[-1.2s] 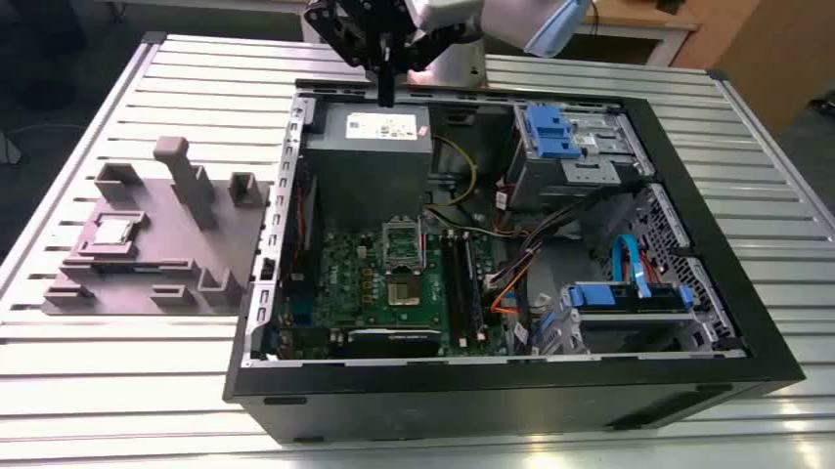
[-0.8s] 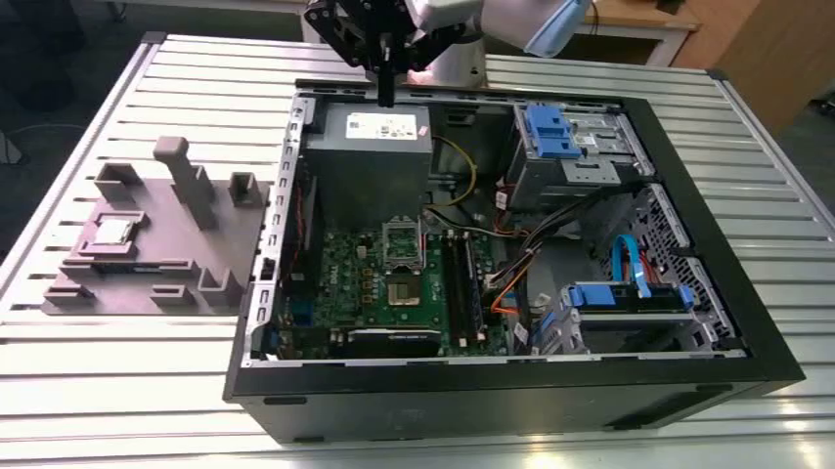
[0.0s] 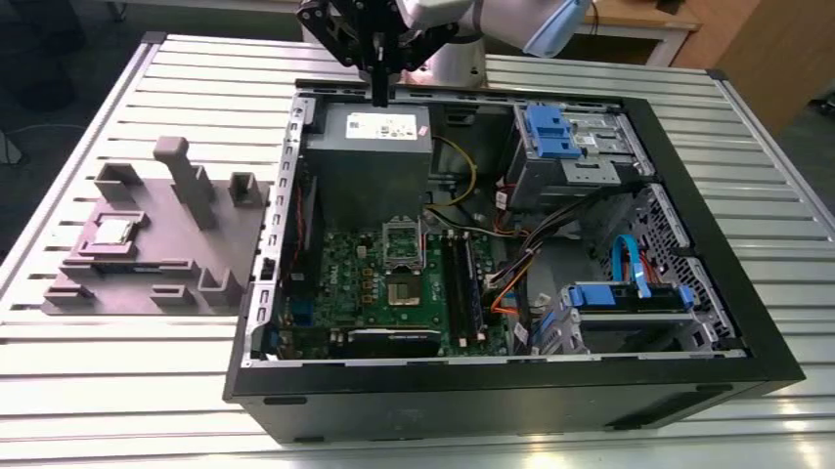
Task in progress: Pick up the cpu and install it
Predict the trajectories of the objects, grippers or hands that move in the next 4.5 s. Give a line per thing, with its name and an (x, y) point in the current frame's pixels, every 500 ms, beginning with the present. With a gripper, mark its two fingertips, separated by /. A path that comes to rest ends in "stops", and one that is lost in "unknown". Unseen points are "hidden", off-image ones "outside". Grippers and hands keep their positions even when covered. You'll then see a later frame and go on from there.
gripper: (383, 105)/(382, 105) (379, 105)/(378, 105) (375, 105)/(375, 105) (374, 105)/(373, 105) (373, 105)/(372, 105) (343, 104)/(342, 104) (340, 104)/(340, 104) (338, 104)/(337, 104) stops

